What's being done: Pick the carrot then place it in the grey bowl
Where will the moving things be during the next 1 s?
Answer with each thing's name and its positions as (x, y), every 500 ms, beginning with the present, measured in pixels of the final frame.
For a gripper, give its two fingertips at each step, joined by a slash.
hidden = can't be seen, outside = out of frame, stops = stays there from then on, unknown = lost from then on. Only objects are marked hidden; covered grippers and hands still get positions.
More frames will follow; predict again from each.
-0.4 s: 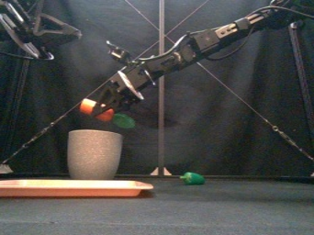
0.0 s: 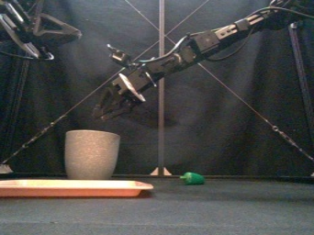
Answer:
robot's right gripper: (87, 109)/(99, 113) (133, 69)/(139, 79) (203, 22)/(195, 40)

